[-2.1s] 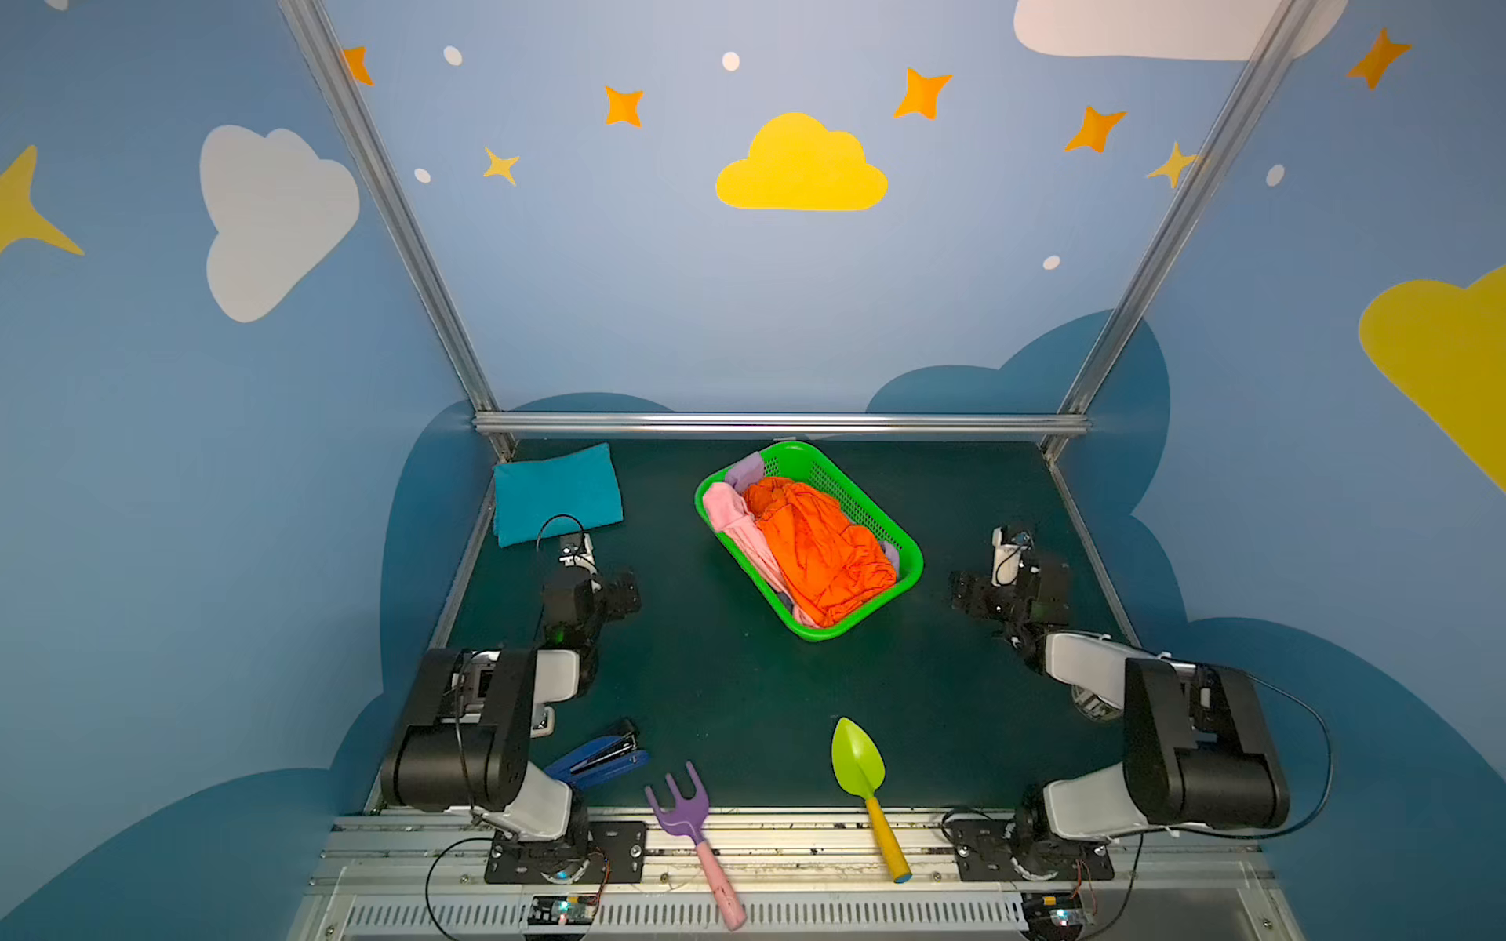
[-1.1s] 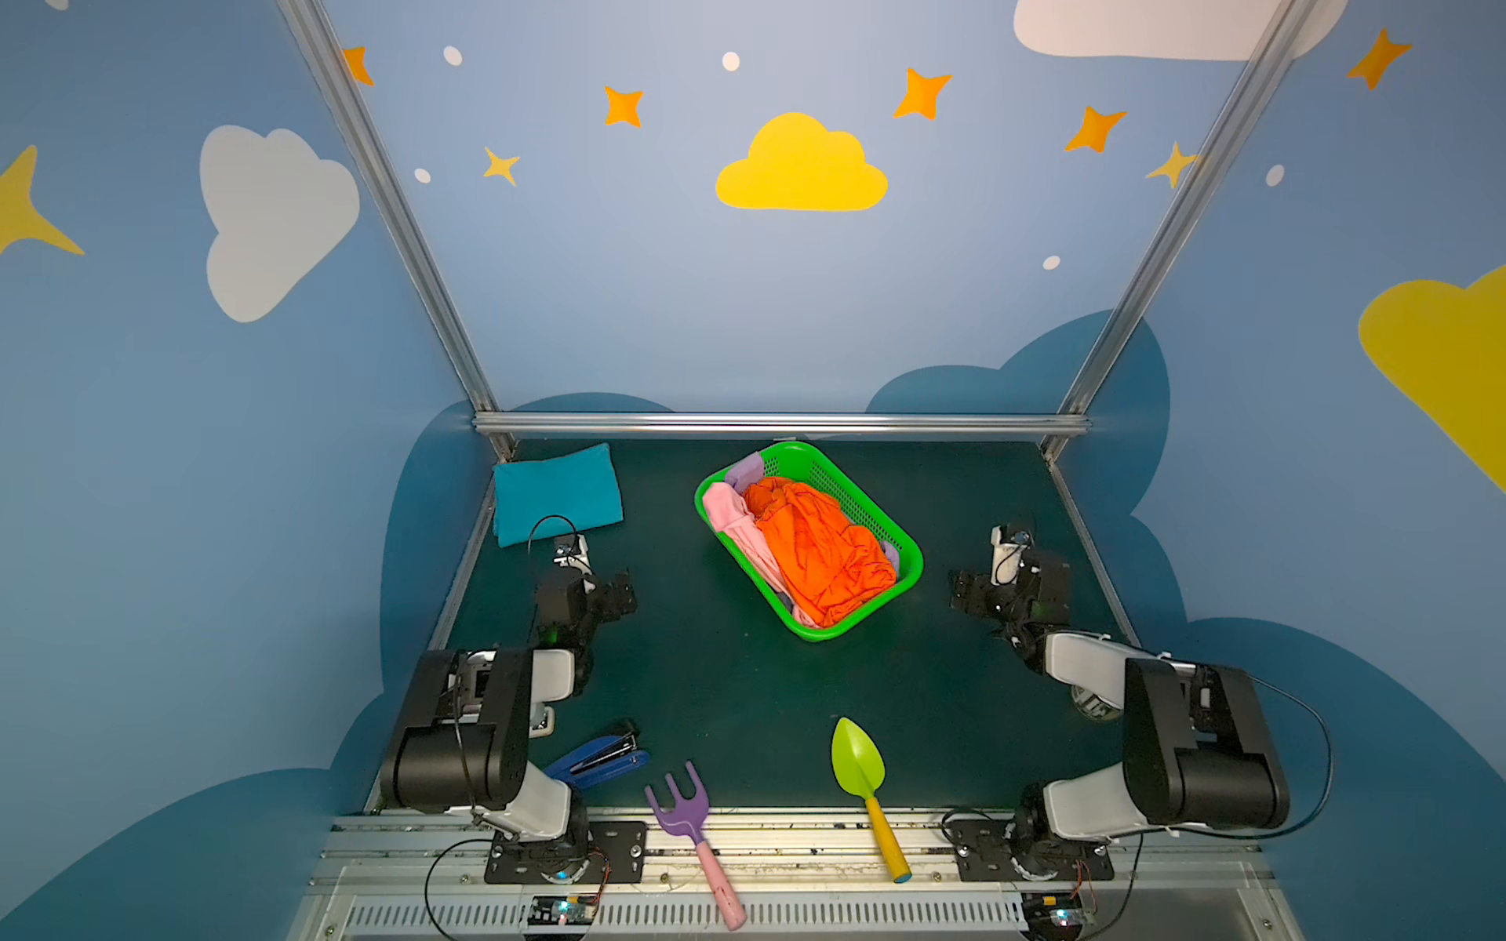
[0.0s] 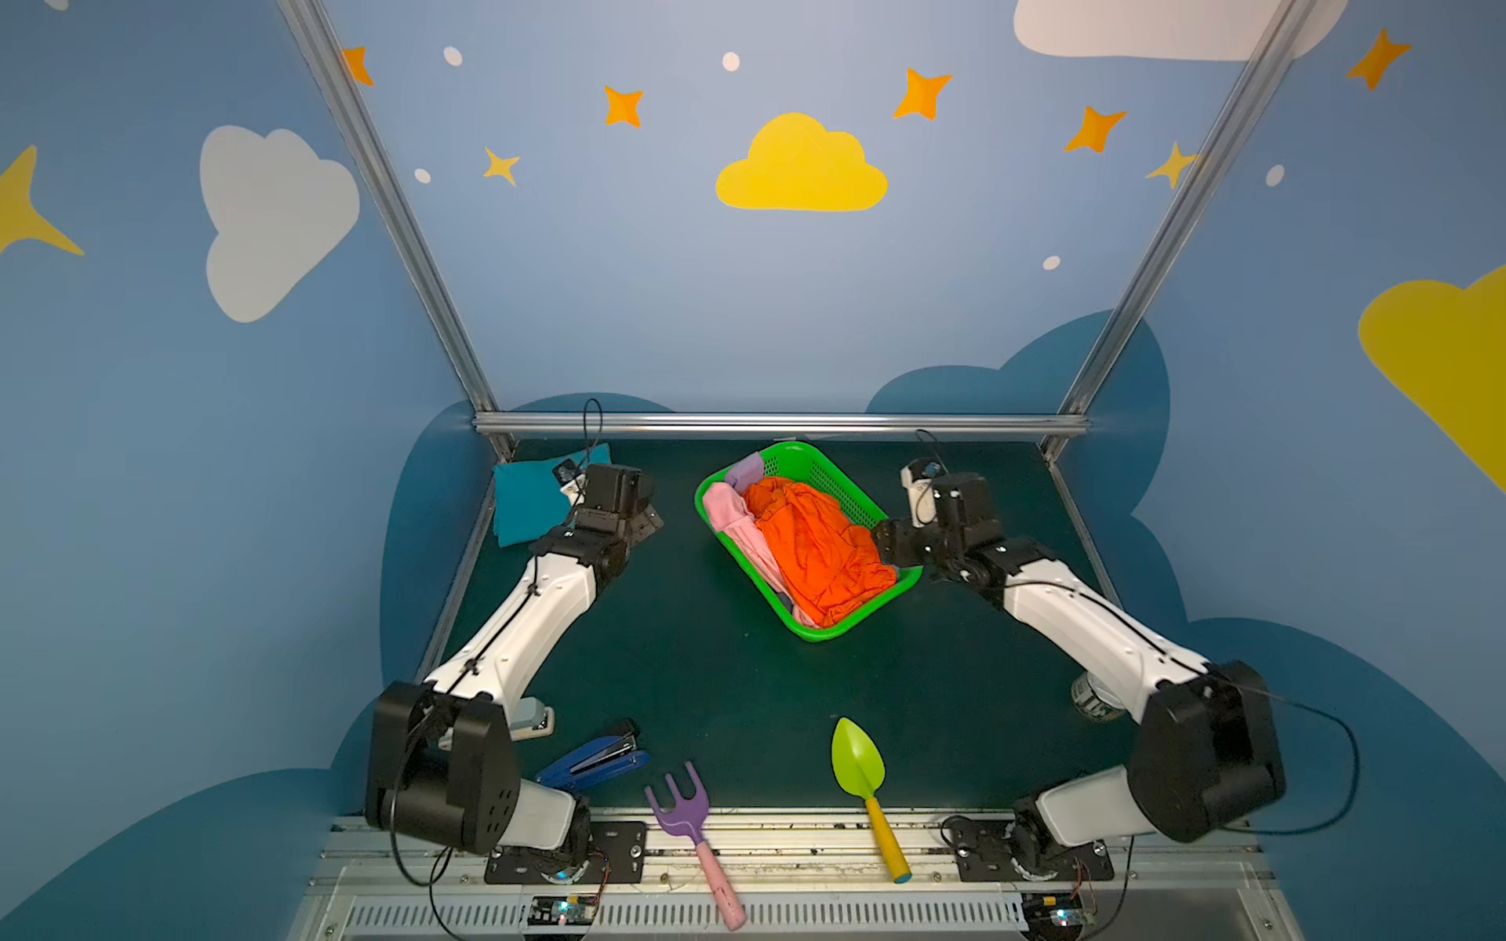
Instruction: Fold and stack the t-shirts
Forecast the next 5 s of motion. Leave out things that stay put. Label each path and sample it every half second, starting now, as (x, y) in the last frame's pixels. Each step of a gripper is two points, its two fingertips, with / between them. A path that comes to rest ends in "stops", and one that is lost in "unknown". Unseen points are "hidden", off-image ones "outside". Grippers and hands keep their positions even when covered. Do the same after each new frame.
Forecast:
orange t-shirt: (819, 550) (825, 548) (869, 520) (913, 471) (792, 558) (721, 611) stops
green plastic basket: (807, 539) (817, 537) (870, 533) (951, 548) (951, 548) (951, 546) (967, 539) (1007, 529) (1035, 518) (1043, 512) (1045, 510)
pink t-shirt: (776, 548) (787, 546) (843, 542) (930, 558) (930, 559) (930, 558) (945, 550) (982, 535) (1009, 521) (1015, 512) (1017, 510)
lavender t-shirt: (814, 529) (823, 528) (879, 527) (970, 548) (970, 548) (968, 544) (980, 535) (1019, 526) (1046, 518) stops
robot's left gripper: (599, 537)/(641, 508) (712, 554)/(744, 538) (788, 539)/(799, 534) (855, 521)/(875, 514) (654, 504)/(687, 474) (668, 536)/(703, 505) (696, 540)/(730, 512) (700, 547)/(735, 519) (707, 539)/(742, 513) (717, 543)/(753, 518) (717, 550)/(756, 526)
robot's right gripper: (872, 534)/(913, 528) (795, 531)/(815, 527) (862, 436)/(862, 436) (886, 342)/(886, 342) (734, 404)/(734, 404) (838, 522)/(872, 512) (866, 571)/(892, 563) (916, 549)/(922, 548) (950, 527)/(956, 527) (962, 522)/(968, 521) (961, 512)/(979, 512)

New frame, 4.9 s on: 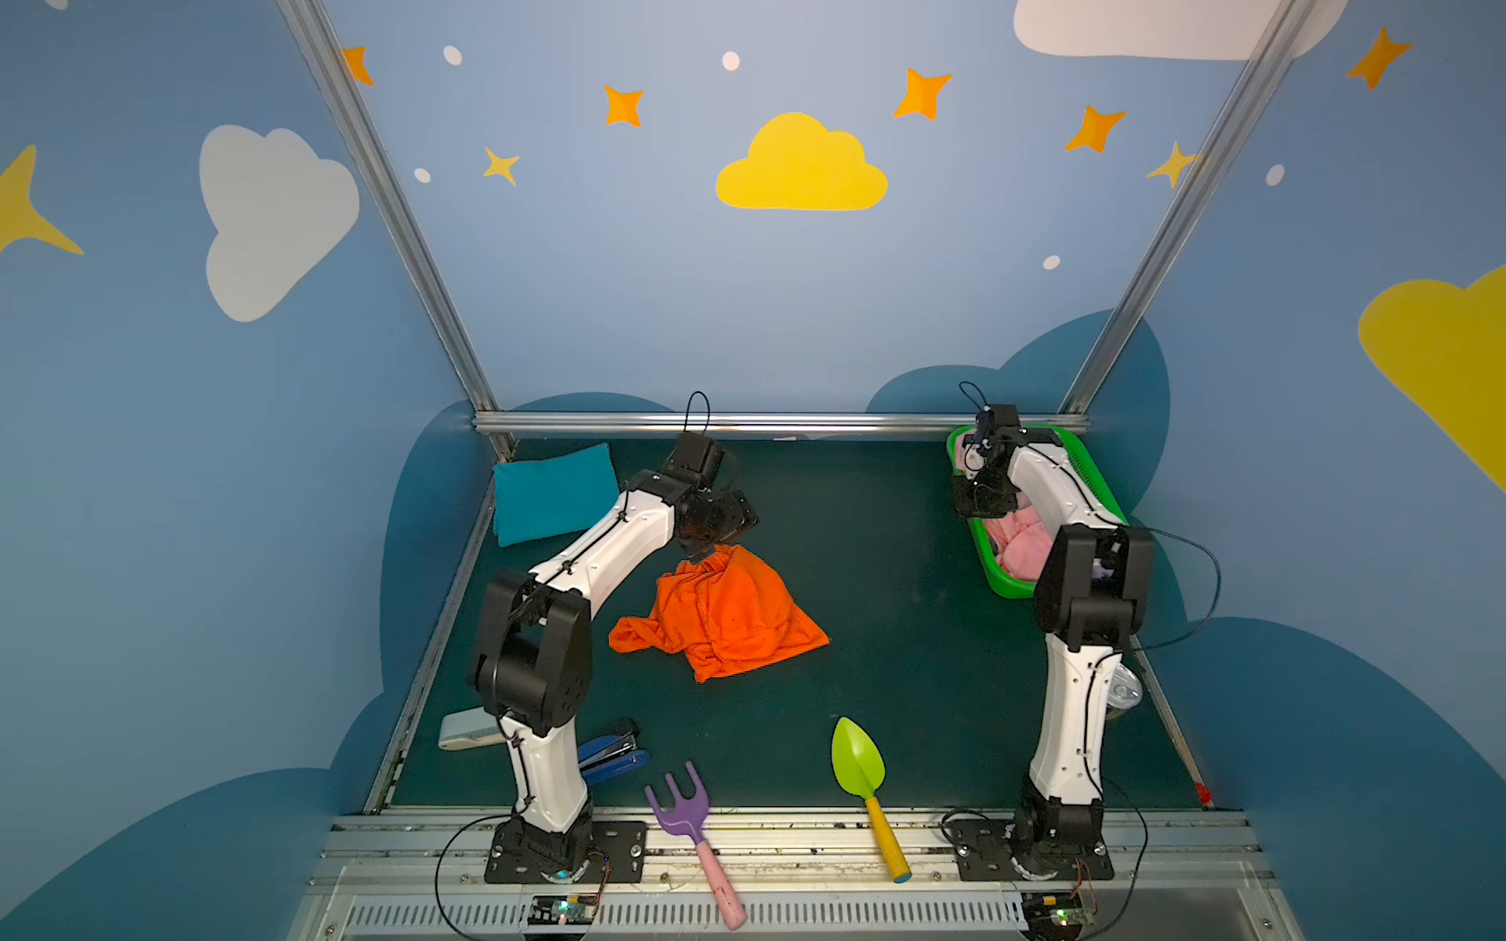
orange t-shirt: (722, 614) (722, 614) (722, 608) (727, 599) (722, 589) (679, 594) (733, 511) (791, 515) (738, 591) (766, 561) (770, 575)
robot's left gripper: (718, 547)/(756, 522) (715, 614)/(760, 597) (734, 642)/(753, 638) (776, 494)/(777, 494) (663, 467)/(664, 467) (651, 464)/(652, 463) (623, 450)/(624, 450) (619, 453)/(620, 453) (638, 494)/(640, 494) (622, 478)/(623, 477) (555, 442)/(557, 442)
robot's right gripper: (957, 514)/(974, 515) (936, 535)/(964, 536) (913, 618)/(939, 615) (901, 615)/(924, 613) (809, 621)/(843, 609) (695, 661)/(728, 637) (818, 492)/(818, 492) (910, 471)/(915, 470) (887, 582)/(887, 582) (925, 524)/(925, 524) (975, 497)/(975, 497)

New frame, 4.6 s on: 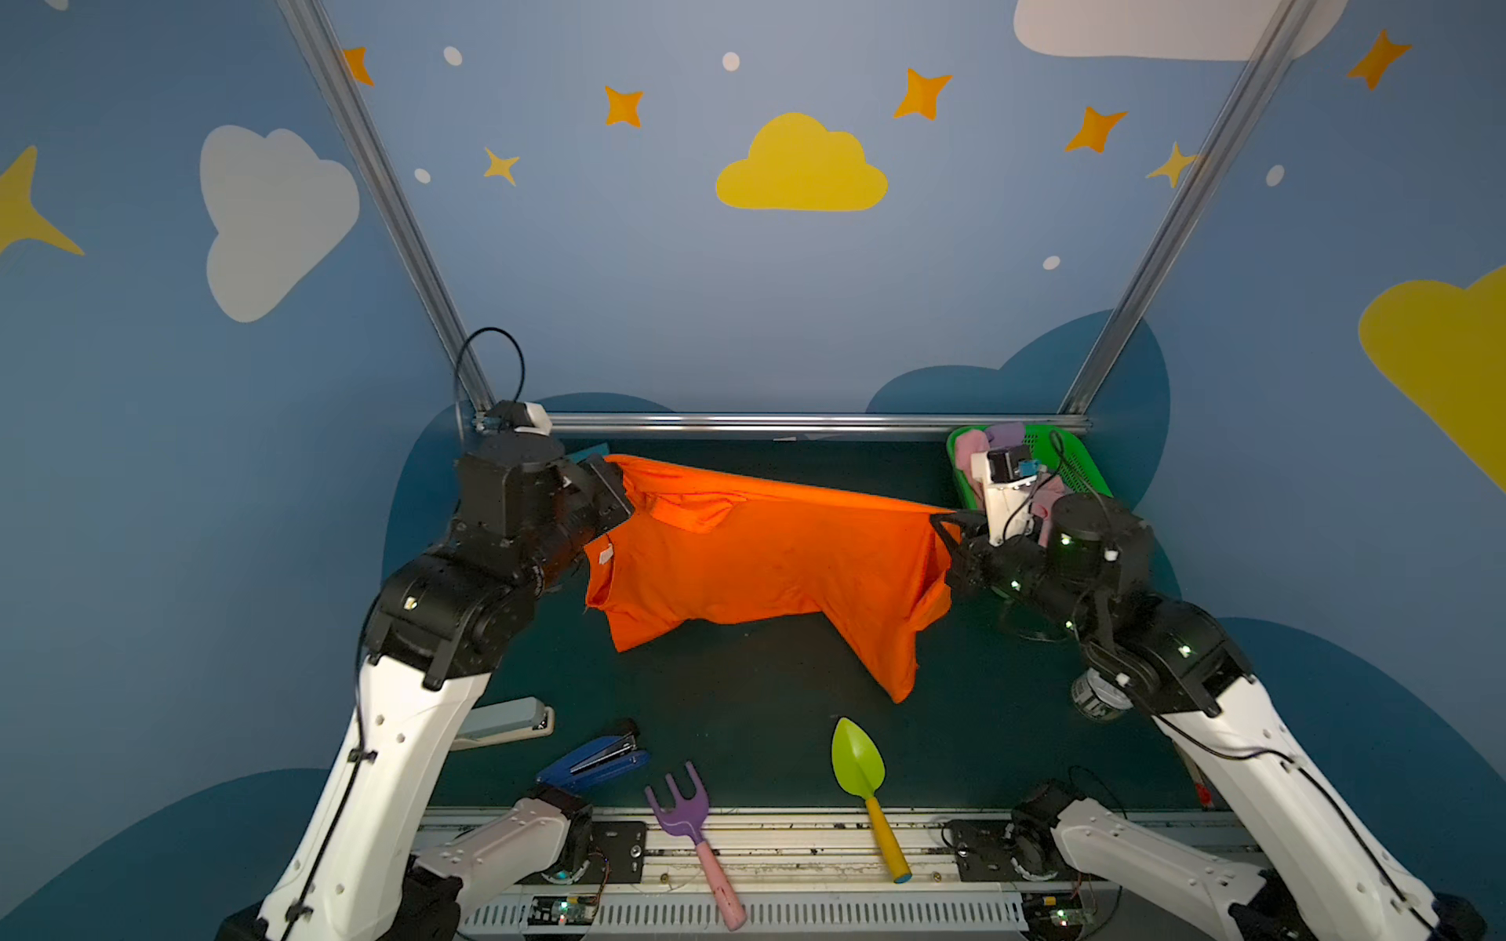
orange t-shirt: (772, 555) (770, 578) (768, 600) (768, 614) (769, 614) (769, 614) (765, 610) (762, 607) stops
robot's left gripper: (615, 471)/(616, 470) (553, 440)/(554, 440) (622, 429)/(622, 429) (665, 485)/(683, 474) (679, 519)/(700, 508) (702, 527)/(710, 523) (720, 446)/(722, 445) (725, 454)/(751, 446) (689, 525)/(706, 518) (663, 569)/(676, 561) (659, 576)/(672, 568)
robot's right gripper: (933, 515)/(933, 515) (980, 494)/(980, 494) (909, 474)/(909, 474) (865, 493)/(893, 493) (883, 533)/(908, 534) (879, 561)/(906, 563) (875, 551)/(901, 553) (873, 550)/(900, 552) (860, 555)/(879, 555) (892, 495)/(892, 495) (916, 463)/(937, 464)

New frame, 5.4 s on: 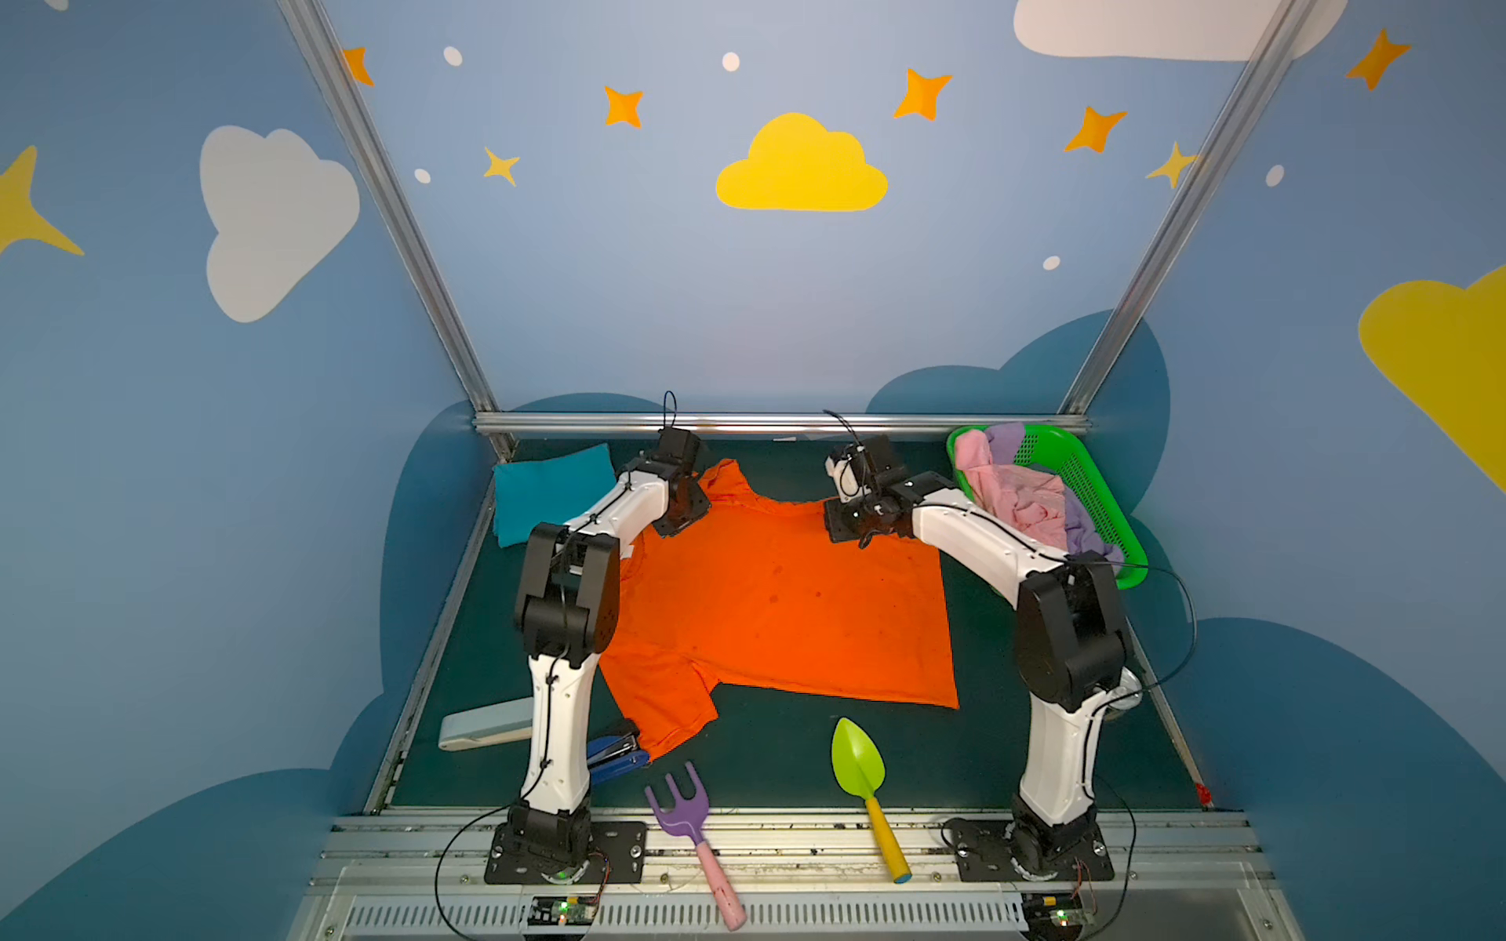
robot's left gripper: (679, 522)/(693, 513) (689, 505)/(710, 490) (698, 483)/(709, 476) (687, 445)/(687, 445) (655, 415)/(676, 397) (658, 461)/(677, 448) (635, 531)/(664, 513) (633, 551)/(659, 536) (629, 550)/(629, 550) (614, 563)/(614, 563) (592, 589)/(603, 580)
robot's right gripper: (828, 524)/(834, 523) (802, 580)/(802, 580) (787, 609)/(787, 609) (791, 653)/(791, 653) (810, 682)/(810, 682) (826, 642)/(826, 642) (831, 527)/(841, 527) (829, 508)/(853, 502) (843, 502)/(874, 494) (879, 497)/(913, 496) (882, 497)/(913, 497)

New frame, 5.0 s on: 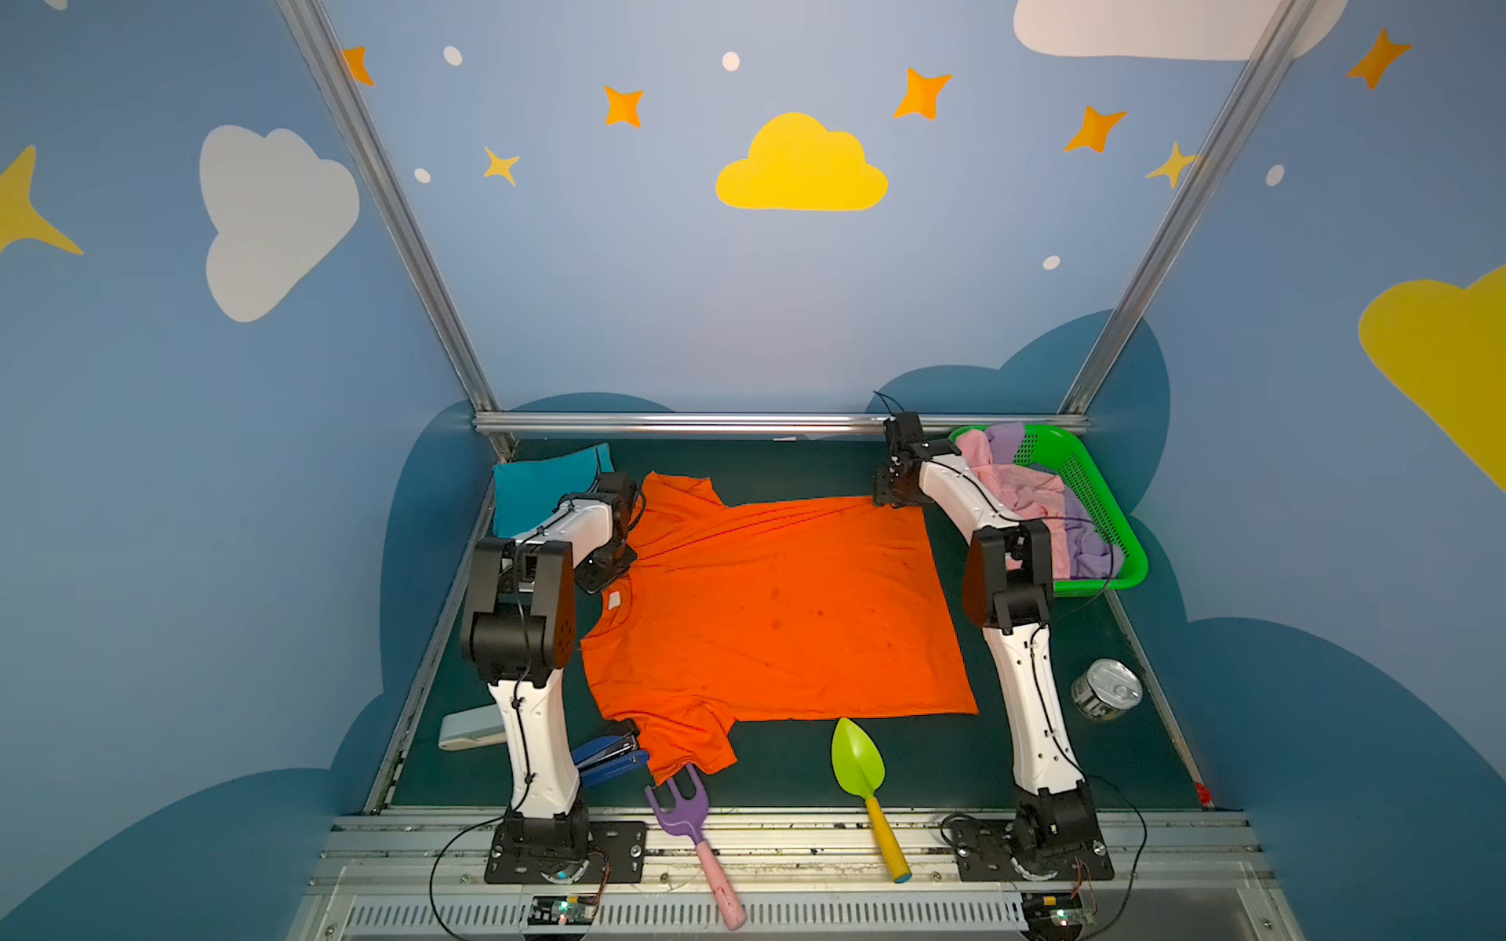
robot's left gripper: (592, 589)/(603, 580) (612, 517)/(627, 504) (662, 495)/(677, 483) (681, 480)/(702, 464) (660, 466)/(672, 457) (653, 522)/(667, 514) (645, 533)/(658, 524) (642, 541)/(655, 532) (634, 541)/(643, 533) (623, 561)/(642, 544) (627, 586)/(628, 585)
robot's right gripper: (882, 497)/(913, 497) (854, 482)/(886, 478) (841, 488)/(871, 485) (840, 498)/(869, 497) (814, 506)/(829, 506) (743, 488)/(761, 492) (716, 486)/(731, 489) (724, 497)/(724, 497) (748, 486)/(748, 486) (755, 466)/(777, 470) (771, 536)/(797, 532)

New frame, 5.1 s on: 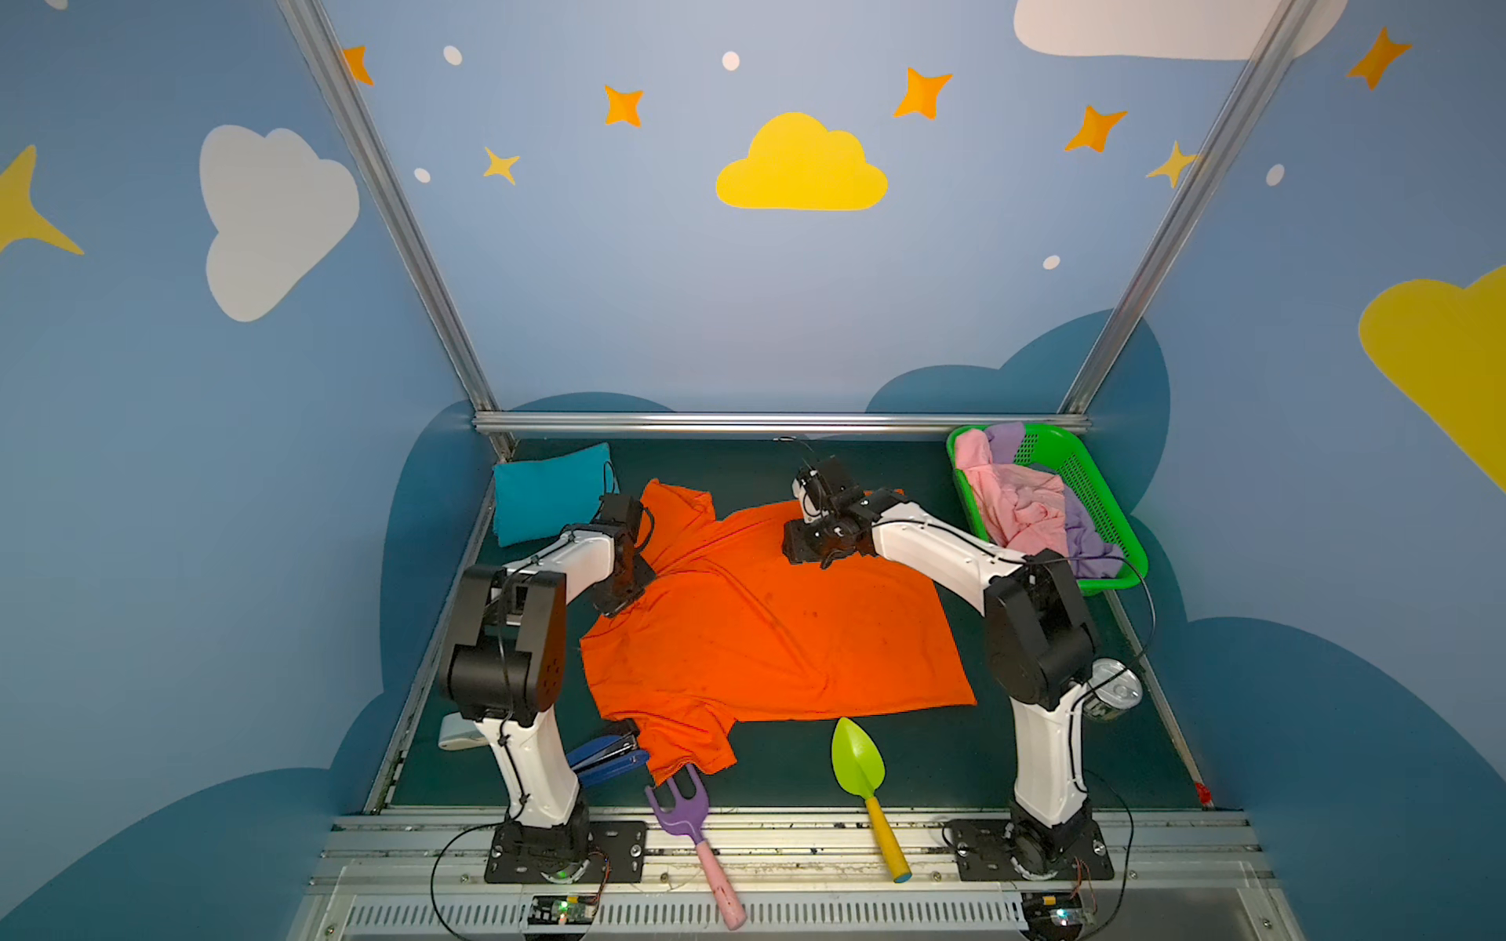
robot's left gripper: (630, 599)/(630, 599) (629, 541)/(653, 523) (651, 530)/(666, 522) (655, 577)/(665, 573) (646, 620)/(662, 612) (613, 615)/(638, 594) (645, 605)/(669, 586) (649, 598)/(649, 598) (635, 614)/(635, 614) (626, 619)/(638, 609) (644, 561)/(667, 543)
robot's right gripper: (783, 550)/(808, 547) (799, 564)/(823, 561) (813, 558)/(838, 557) (801, 556)/(825, 555) (772, 544)/(795, 543) (691, 557)/(712, 549) (677, 578)/(695, 566) (687, 576)/(691, 573) (715, 566)/(715, 566) (742, 569)/(742, 569) (745, 582)/(745, 582)

